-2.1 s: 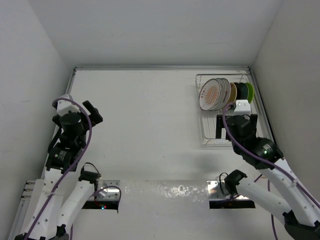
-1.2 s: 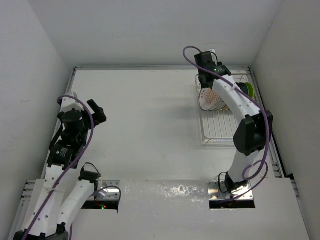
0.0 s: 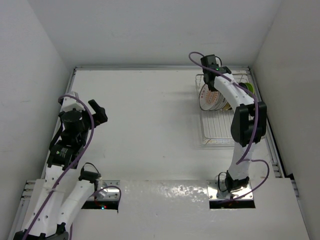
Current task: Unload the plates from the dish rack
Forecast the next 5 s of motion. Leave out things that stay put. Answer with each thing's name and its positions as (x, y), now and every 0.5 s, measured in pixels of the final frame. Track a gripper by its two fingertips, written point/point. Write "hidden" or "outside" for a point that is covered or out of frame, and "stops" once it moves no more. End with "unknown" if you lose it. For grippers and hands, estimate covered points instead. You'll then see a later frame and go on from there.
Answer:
white plate with orange sunburst: (210, 94) (212, 92) (198, 91) (176, 91) (154, 92) (146, 96) (152, 100) (156, 101) stops
robot's left gripper: (84, 115)/(103, 108) (84, 115)/(103, 108) (91, 113)/(109, 108) (130, 99)/(138, 98) (138, 96)/(138, 96) (137, 101)/(137, 101) (146, 105)/(147, 104) (140, 108)/(150, 99) (118, 116)/(130, 106) (92, 115)/(109, 108) (94, 118)/(112, 112)
robot's right gripper: (219, 89)/(221, 89) (218, 86)/(218, 86) (228, 75)/(228, 75) (184, 79)/(184, 79) (165, 84)/(165, 84) (191, 90)/(205, 93) (203, 95)/(222, 96) (218, 93)/(233, 94) (221, 88)/(231, 88) (221, 89)/(227, 89) (224, 90)/(225, 90)

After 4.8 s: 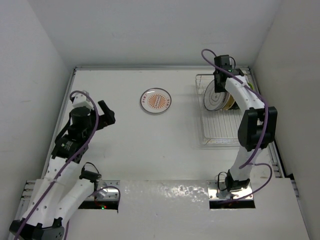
white plate with dark flower outline: (214, 94) (215, 93) (218, 83) (189, 85) (162, 92) (149, 94) (152, 89) (156, 99) stops
robot's left gripper: (94, 117)/(111, 112) (94, 118)/(112, 112) (94, 118)/(112, 112) (118, 105)/(131, 105) (132, 100)/(139, 99) (134, 97)/(134, 97) (139, 91)/(139, 91) (144, 98)/(146, 96) (137, 105)/(148, 97) (132, 104)/(146, 98) (113, 117)/(130, 117)
robot's right gripper: (222, 91)/(226, 90) (224, 89)/(224, 89) (229, 83)/(229, 83) (207, 77)/(207, 77) (171, 89)/(171, 89) (167, 94)/(174, 94) (191, 104)/(206, 105) (195, 113)/(212, 112) (196, 115)/(214, 114) (221, 97)/(236, 98) (226, 93)/(233, 93)

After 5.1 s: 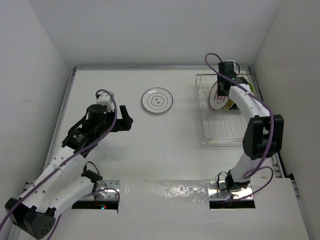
white plate with red characters: (219, 94) (219, 93) (219, 93) (218, 83) (193, 96) (163, 110) (159, 107) (158, 102) (154, 97) (156, 99) (158, 100)
robot's left gripper: (113, 119)/(130, 119) (113, 120)/(131, 120) (114, 120)/(131, 120) (113, 119)/(131, 120) (132, 113)/(144, 116) (142, 113)/(150, 114) (146, 107)/(146, 107) (146, 103)/(146, 103) (146, 95)/(146, 95) (143, 104)/(154, 96) (138, 113)/(151, 106)
robot's right gripper: (225, 93)/(231, 93) (224, 91)/(227, 91) (226, 91)/(226, 91) (236, 81)/(236, 81) (207, 93)/(207, 93) (177, 107)/(177, 107) (172, 112)/(178, 112) (191, 112)/(207, 114) (200, 117)/(217, 117) (200, 119)/(218, 118) (204, 109)/(223, 108)

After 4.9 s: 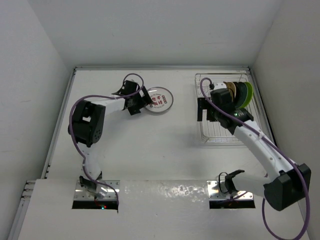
yellow plate with brown rim: (223, 95) (223, 95) (223, 95) (223, 95) (227, 90) (197, 86) (166, 107) (160, 119) (158, 132) (158, 136) (158, 136)
robot's left gripper: (141, 111)/(153, 103) (123, 107)/(139, 103) (120, 122)/(136, 122) (119, 122)/(135, 124) (119, 121)/(135, 123) (130, 107)/(142, 107) (144, 107)/(151, 106) (149, 110)/(149, 110) (147, 135)/(149, 134) (132, 134)/(146, 128) (109, 114)/(126, 110)
robot's right gripper: (201, 114)/(219, 113) (225, 97)/(236, 97) (226, 86)/(231, 86) (230, 90)/(230, 90) (235, 84)/(235, 84) (207, 85)/(207, 85) (177, 102)/(177, 102) (176, 108)/(189, 107) (197, 110)/(215, 110) (223, 89)/(240, 92) (232, 83)/(237, 83)

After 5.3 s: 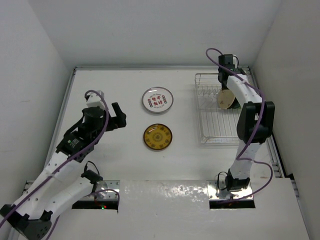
cream plate with small motifs: (226, 95) (226, 95) (216, 92) (205, 87) (170, 114) (155, 123) (155, 129) (157, 136) stops
robot's left gripper: (106, 117)/(124, 114) (107, 120)/(125, 118) (108, 121)/(126, 119) (110, 119)/(128, 117) (129, 114)/(141, 115) (142, 118)/(142, 118) (144, 127)/(144, 127) (138, 130)/(150, 127) (124, 119)/(140, 116) (124, 123)/(140, 125) (125, 124)/(141, 126)
robot's right gripper: (231, 87)/(236, 87) (235, 92)/(238, 92) (237, 91)/(237, 91) (236, 77)/(236, 77) (178, 116)/(178, 116) (163, 122)/(167, 120) (185, 121)/(201, 118) (199, 115)/(218, 114) (226, 90)/(244, 91) (235, 95)/(245, 95) (240, 93)/(243, 93)

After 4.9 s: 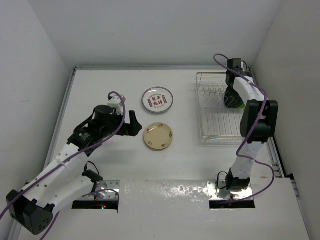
glossy black plate: (233, 94) (235, 90) (227, 88) (182, 104) (162, 112) (154, 123) (157, 133) (159, 136) stops
robot's left gripper: (125, 124)/(141, 126) (125, 124)/(141, 126) (120, 121)/(136, 122) (128, 109)/(140, 110) (144, 115)/(145, 115) (143, 124)/(143, 124) (142, 132)/(152, 130) (130, 121)/(147, 121) (116, 123)/(135, 124) stops
robot's right gripper: (239, 94)/(243, 93) (243, 90)/(243, 90) (248, 75)/(248, 75) (187, 109)/(187, 109) (168, 114)/(168, 114) (177, 117)/(191, 115) (190, 121)/(207, 118) (221, 101)/(240, 102) (243, 87)/(254, 89) (246, 86)/(253, 86) (245, 89)/(250, 89)

